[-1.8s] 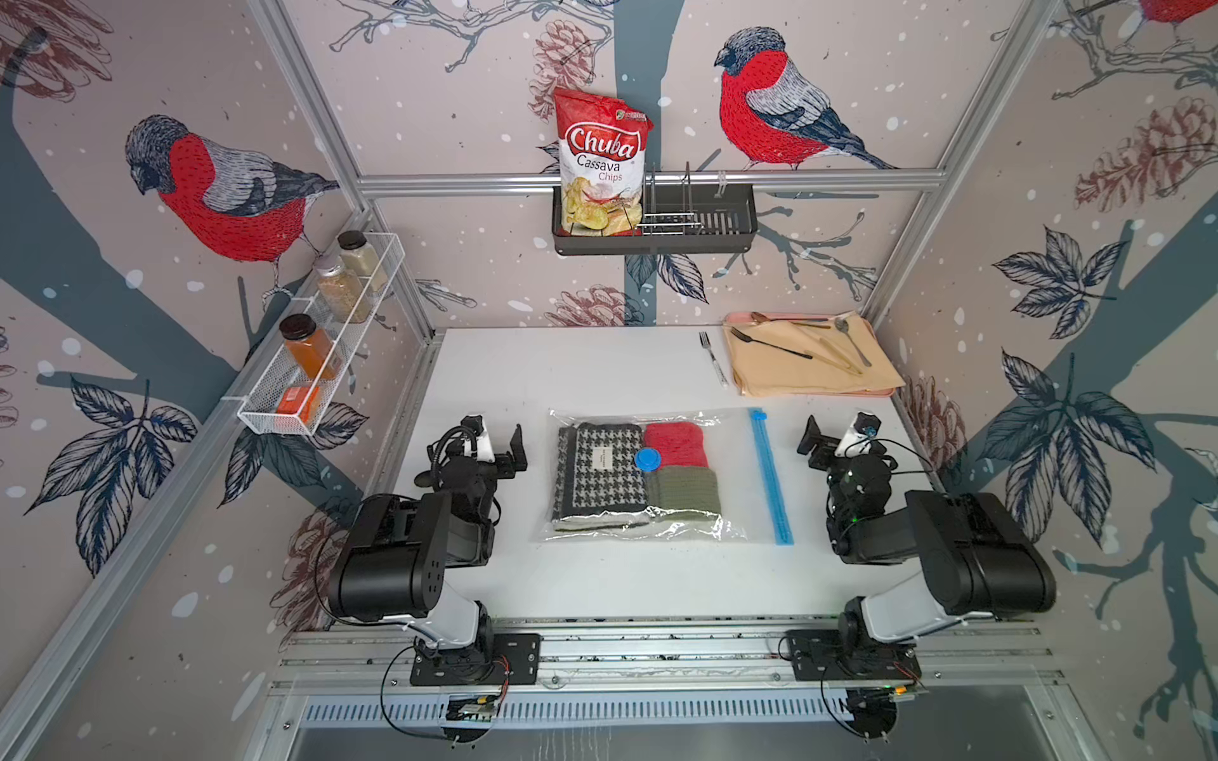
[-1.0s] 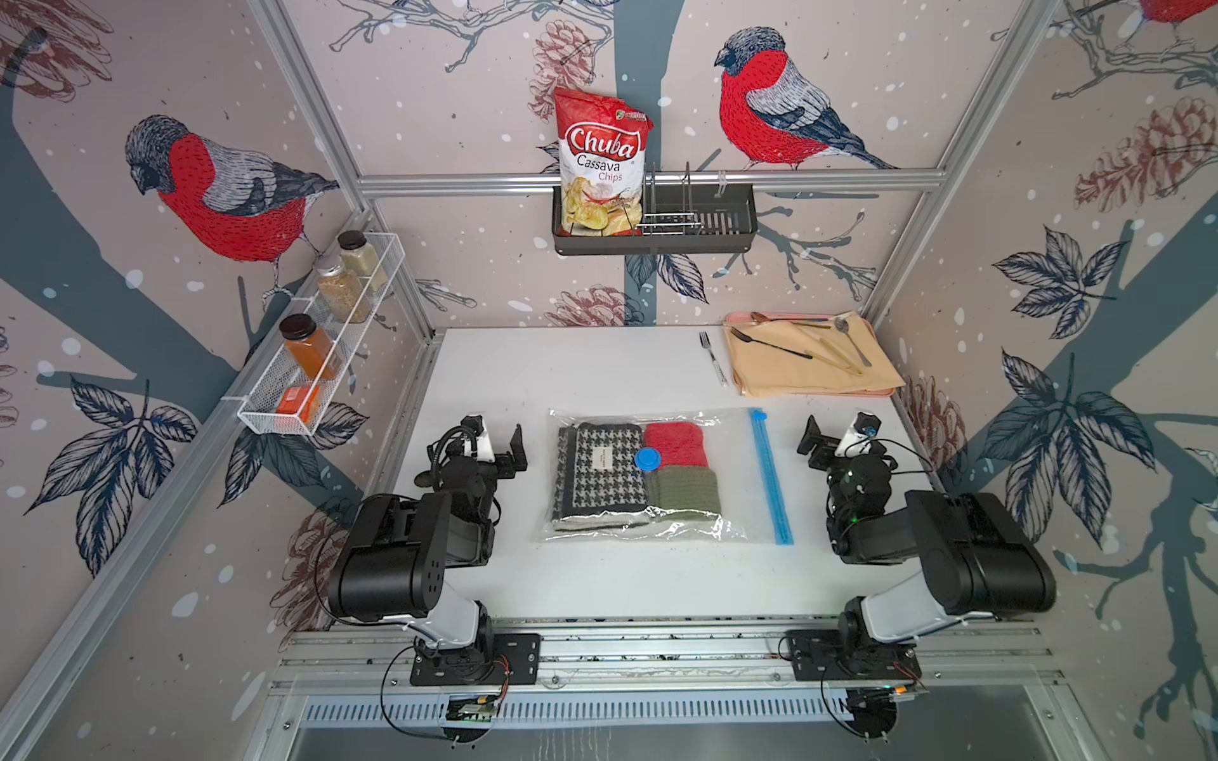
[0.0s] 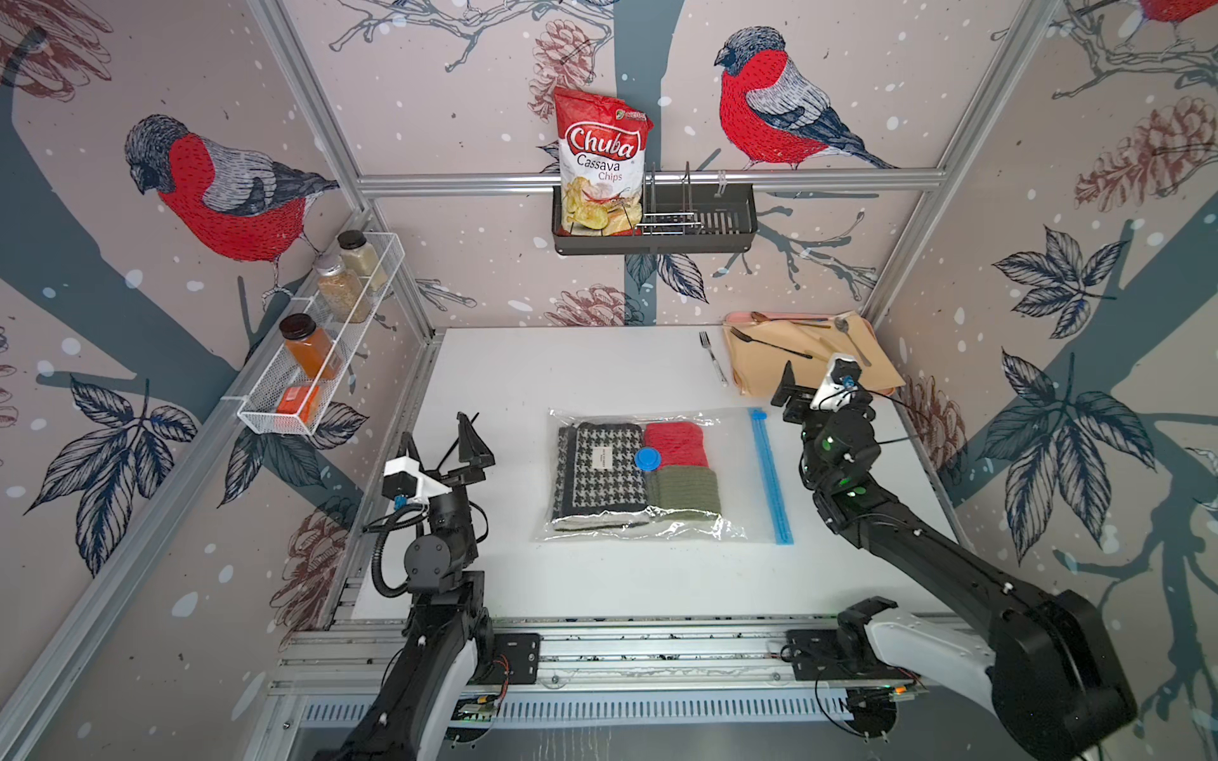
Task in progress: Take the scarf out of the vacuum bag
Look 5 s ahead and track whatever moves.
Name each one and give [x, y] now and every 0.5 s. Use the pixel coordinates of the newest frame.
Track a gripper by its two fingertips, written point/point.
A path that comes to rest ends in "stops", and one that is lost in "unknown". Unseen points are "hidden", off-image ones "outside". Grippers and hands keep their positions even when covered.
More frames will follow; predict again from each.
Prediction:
robot's left gripper: [409, 432]/[462, 416] [439, 417]/[484, 391] [502, 364]/[550, 350] [510, 388]/[556, 375] [517, 367]/[566, 348] [494, 389]/[541, 369] [526, 435]/[560, 415] [532, 461]/[551, 445] [541, 465]/[554, 451] [546, 466]/[552, 460] [547, 457]/[548, 457]
robot's right gripper: [791, 363]/[846, 373] [815, 361]/[865, 383] [783, 365]/[831, 384] [805, 380]/[850, 404] [815, 376]/[864, 402] [788, 387]/[834, 406] [781, 419]/[826, 438] [769, 435]/[810, 454] stops

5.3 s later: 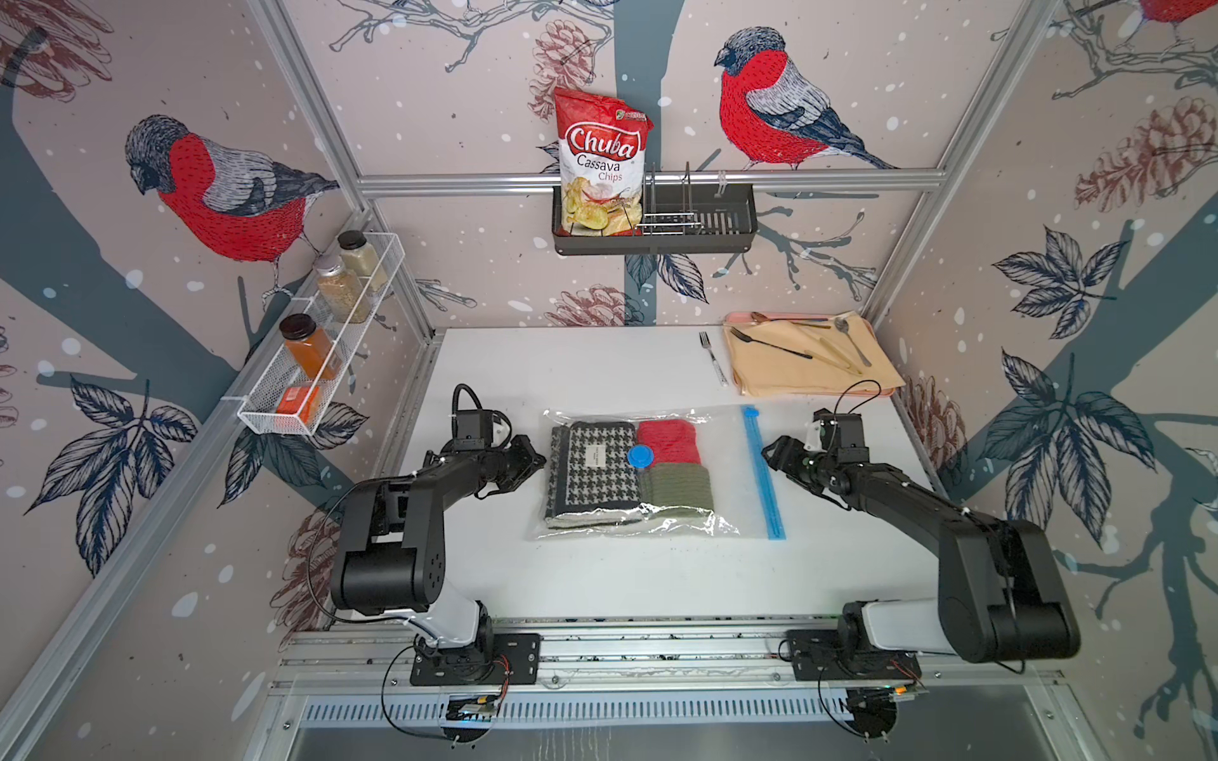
clear vacuum bag with blue zip: [657, 472] [647, 469] [643, 468] [642, 463] [640, 456] [638, 448] [653, 436] [680, 420] [650, 428] [622, 454] [632, 462]
red folded cloth: [668, 441] [660, 438] [657, 438] [656, 435] [656, 430] [655, 426] [665, 419] [682, 409] [670, 413] [663, 425] [677, 433]
olive green folded cloth: [676, 489] [669, 485] [666, 483] [665, 481] [662, 478] [659, 475] [667, 467] [680, 457] [668, 462] [662, 470] [677, 477]
black and white houndstooth scarf: [594, 472] [587, 472] [584, 472] [585, 464] [587, 452] [589, 439] [617, 421] [661, 400] [621, 420] [585, 449] [599, 459]
robot's left gripper: [544, 460]/[544, 460] [533, 465]/[533, 464] [534, 463]/[535, 462] [535, 464]/[536, 464] [536, 465]/[537, 464] [548, 428]/[548, 427] [597, 361]/[598, 361] [639, 327]/[639, 327] [632, 302]/[632, 302] [507, 377]/[526, 366] [513, 417]/[535, 405]
robot's right gripper: [763, 452]/[786, 466] [756, 461]/[770, 475] [749, 455]/[759, 469] [750, 457]/[753, 463] [747, 461]/[748, 461] [735, 456]/[736, 457] [721, 459]/[722, 459] [706, 451]/[708, 452] [708, 451]/[709, 451] [721, 460]/[722, 460] [735, 465]/[736, 465]

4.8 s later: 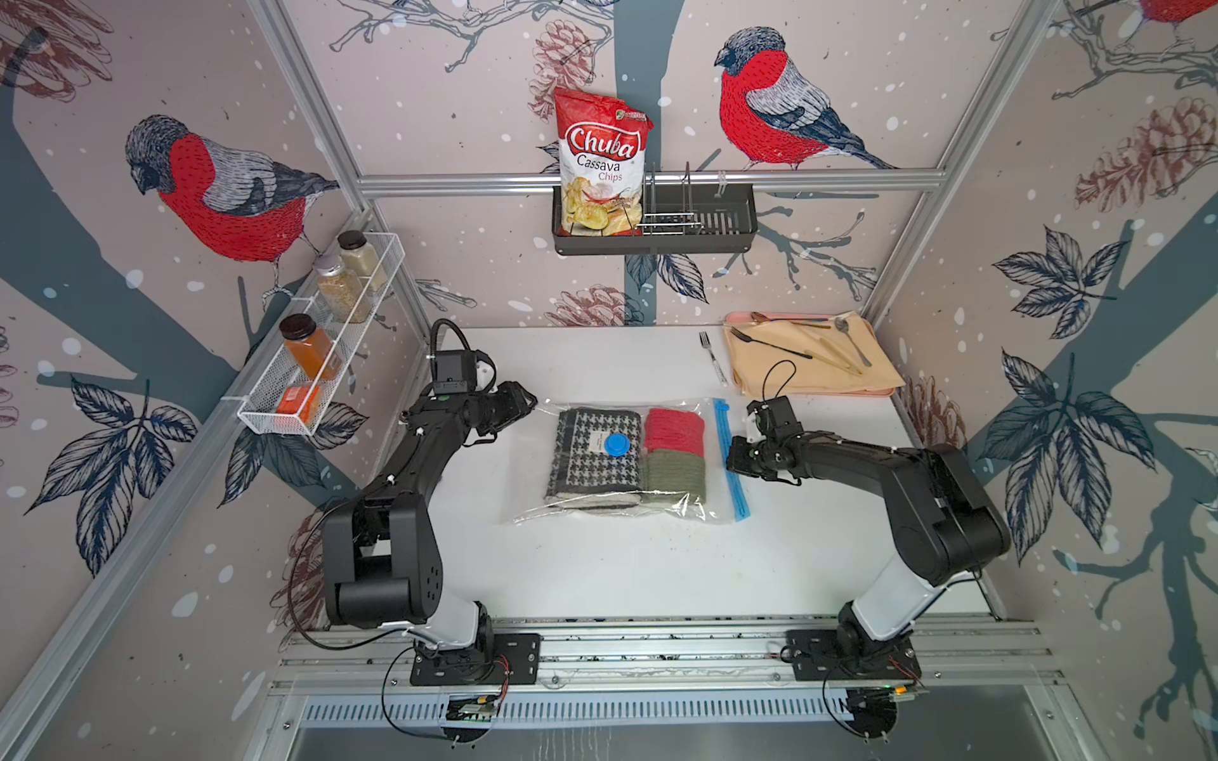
clear vacuum bag with blue zip: [630, 460] [636, 464] [643, 470] [640, 437] [650, 407] [642, 412] [621, 447] [614, 462] stops
red folded cloth: [674, 432] [683, 436] [687, 438] [678, 422] [671, 399] [664, 408] [661, 426] [663, 435] stops
black and white houndstooth scarf: [596, 457] [603, 462] [609, 468] [614, 430] [635, 396] [624, 404] [598, 445] [590, 462] stops
robot's left gripper: [517, 410]/[535, 399] [504, 449]/[527, 436] [540, 468]/[540, 467] [556, 387]/[556, 386] [594, 328]/[594, 327] [573, 332]/[574, 331] [508, 417]/[509, 417] [495, 435]/[513, 428] [554, 430]/[556, 430] [590, 446]/[591, 446] [587, 458]/[588, 458]
robot's right gripper: [728, 462]/[729, 463] [736, 465]/[737, 465] [740, 466]/[741, 467] [729, 460]/[730, 460] [698, 454]/[699, 454] [697, 453]/[699, 453] [703, 457]/[704, 457] [695, 464]/[719, 468] [723, 452]/[724, 453] [748, 433]/[755, 436] [731, 449]/[736, 452]

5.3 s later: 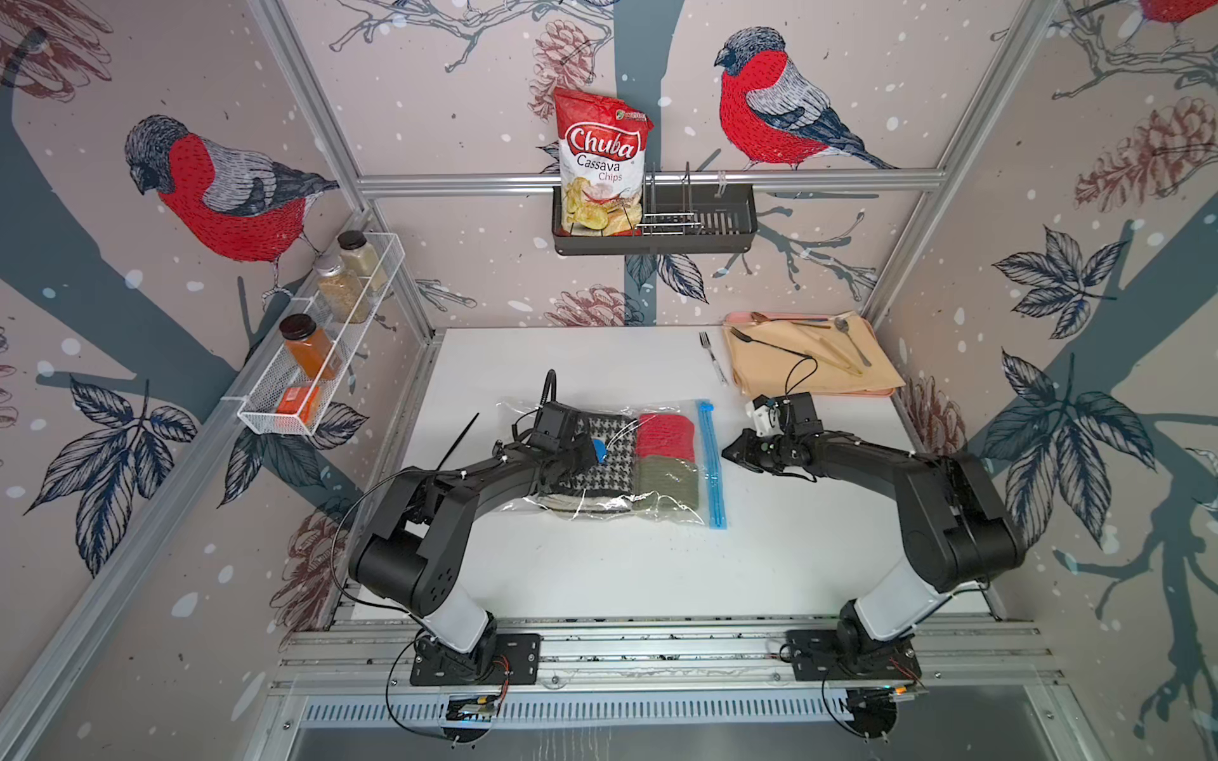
red folded cloth: [664, 436] [665, 436] [666, 436] [666, 436] [666, 437] [665, 436] [676, 440] [695, 447] [719, 426] [706, 371] [646, 344]
robot's left gripper: [587, 458]/[587, 457] [588, 462]/[592, 461] [614, 453]/[618, 451] [621, 467]/[621, 467] stops
robot's right gripper: [722, 453]/[726, 455] [705, 453]/[708, 455] [702, 451]/[706, 453] [697, 446]/[707, 453] [693, 438]/[703, 447] [674, 436]/[680, 442] [683, 438]/[684, 439] [708, 447]/[710, 448] [744, 437]/[746, 438] [727, 352]/[728, 353] [647, 329]/[647, 330]

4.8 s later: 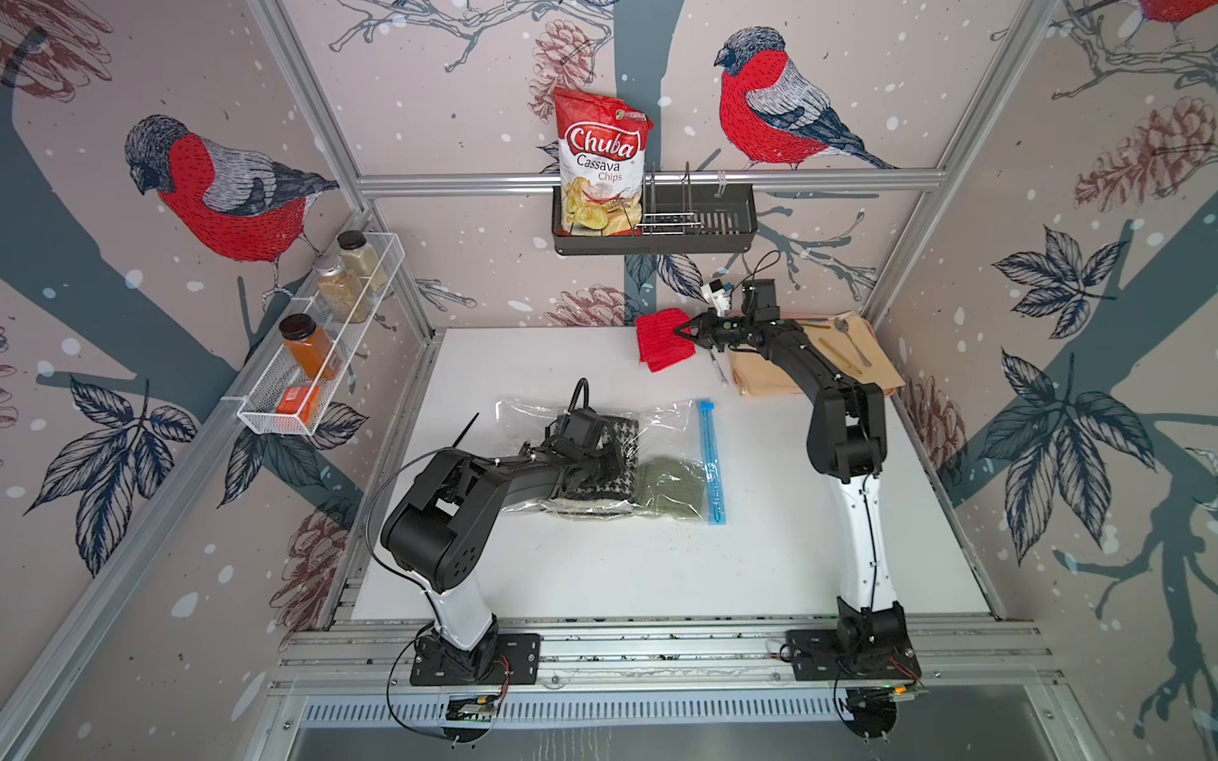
red folded cloth: [664, 339] [619, 352] [625, 365] [626, 372] stops
olive green folded cloth: [670, 485] [672, 487] [670, 496] [670, 498] [670, 498] [670, 498] [670, 498] [668, 498] [668, 498] [681, 487] [744, 460]
robot's right gripper: [673, 330]/[674, 331] [629, 341]/[629, 342] [632, 364]/[634, 365] [635, 362]/[654, 375] [697, 379]/[705, 381] [728, 455]/[730, 455] [703, 482]/[711, 487] [690, 484]/[706, 495] [669, 488]/[680, 500] [693, 481]/[694, 482] [751, 454]/[754, 456]

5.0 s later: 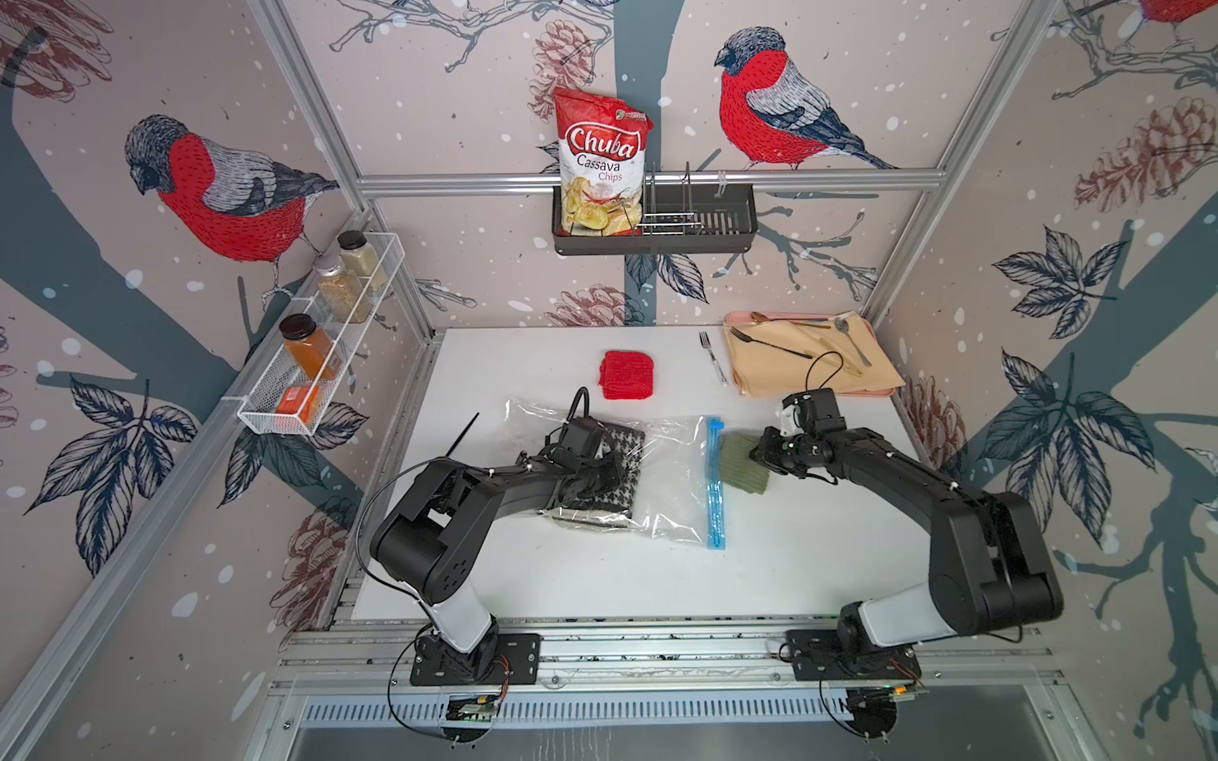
clear vacuum bag with blue zip: [611, 474] [613, 474] [611, 477] [610, 478] [609, 479] [609, 479] [611, 478] [615, 472] [620, 473] [637, 470] [647, 468]
olive green folded cloth: [744, 460] [735, 388] [693, 364] [676, 363] [670, 373] stops
black and white houndstooth scarf: [594, 472] [596, 472] [596, 475] [595, 476] [594, 478] [594, 478] [594, 476] [598, 472] [602, 471] [622, 465] [634, 462]
robot's left gripper: [621, 478]/[622, 478] [625, 476]/[625, 476] [625, 476]/[625, 476] [620, 480]/[621, 480] [620, 481]/[620, 481] [619, 481]/[620, 481] [623, 478]/[623, 478] [627, 470]/[631, 468] [556, 427]/[570, 419] [510, 453]/[526, 443] [517, 468]/[536, 455]
robot's right gripper: [751, 454]/[754, 456] [742, 380]/[744, 382] [681, 326]/[682, 328] [693, 361]/[695, 363] [675, 367]/[677, 368] [678, 355]/[706, 371] [725, 390]/[741, 396] [726, 459]/[741, 467] [712, 476]/[717, 481] [743, 465]/[744, 466] [753, 477]/[754, 477]

